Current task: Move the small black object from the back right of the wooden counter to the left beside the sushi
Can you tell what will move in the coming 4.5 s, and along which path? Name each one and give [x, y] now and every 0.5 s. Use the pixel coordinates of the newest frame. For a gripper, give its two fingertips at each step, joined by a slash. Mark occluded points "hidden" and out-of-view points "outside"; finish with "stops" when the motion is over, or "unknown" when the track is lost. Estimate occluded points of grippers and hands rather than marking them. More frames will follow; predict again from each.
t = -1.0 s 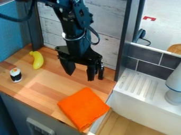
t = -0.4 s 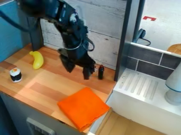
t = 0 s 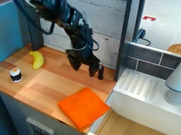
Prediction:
small black bottle: [101, 72] [101, 72] [101, 72] [101, 72] [86, 70] [66, 67] [47, 64] [30, 69] [30, 79] [31, 79]
black robot gripper: [77, 71]/[92, 77] [84, 67]/[99, 71] [91, 67]/[105, 71] [97, 72]/[110, 75] [83, 71]/[94, 73] [64, 68]/[73, 69] [44, 64]/[52, 65] [27, 70]/[35, 70] [27, 79]/[34, 79] [27, 80]/[38, 79]

